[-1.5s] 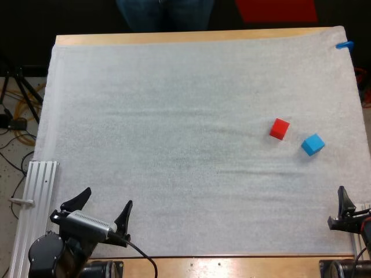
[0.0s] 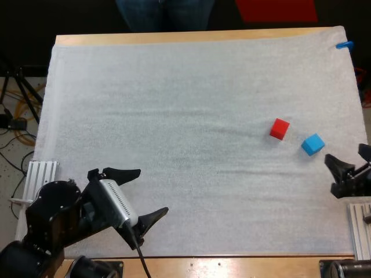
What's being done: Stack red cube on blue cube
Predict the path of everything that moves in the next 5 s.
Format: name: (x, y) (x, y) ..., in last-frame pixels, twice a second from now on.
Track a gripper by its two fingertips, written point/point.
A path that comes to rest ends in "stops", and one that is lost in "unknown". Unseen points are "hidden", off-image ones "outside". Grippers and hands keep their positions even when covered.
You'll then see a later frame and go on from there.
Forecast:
red cube: (279, 129) (279, 129) (279, 129) (279, 129) (279, 129) (280, 130) (294, 111) (318, 118) (318, 137) (314, 140) (314, 140)
robot's left gripper: (140, 175)/(165, 207) (139, 170)/(166, 200) stops
robot's right gripper: (328, 158)/(361, 141) (298, 134)/(325, 116) (276, 122)/(298, 105) (275, 125)/(296, 112) (272, 133)/(292, 121) (274, 131)/(290, 121) (286, 111)/(305, 100) (310, 117)/(332, 108) (310, 140)/(331, 132) (307, 140)/(327, 134) (307, 140)/(328, 134)

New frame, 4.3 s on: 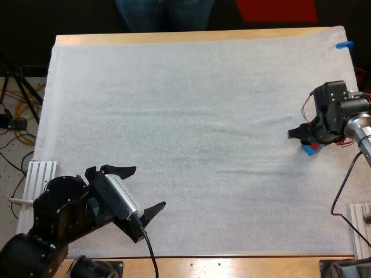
robot's left gripper: (136, 171)/(164, 200) (136, 171)/(164, 200) (136, 171)/(164, 200) (136, 171)/(164, 200) (107, 152)/(143, 169) (72, 148)/(114, 156) (56, 171)/(103, 179) (54, 217)/(102, 227) (62, 221)/(107, 231) (75, 196)/(116, 205) (82, 195)/(121, 202)
robot's right gripper: (308, 139)/(328, 132) (307, 140)/(328, 134) (304, 141)/(331, 132) (309, 134)/(339, 124) (316, 131)/(348, 121) (343, 125)/outside (358, 163)/outside (366, 197)/outside (364, 203)/outside (345, 190)/outside (341, 192)/outside

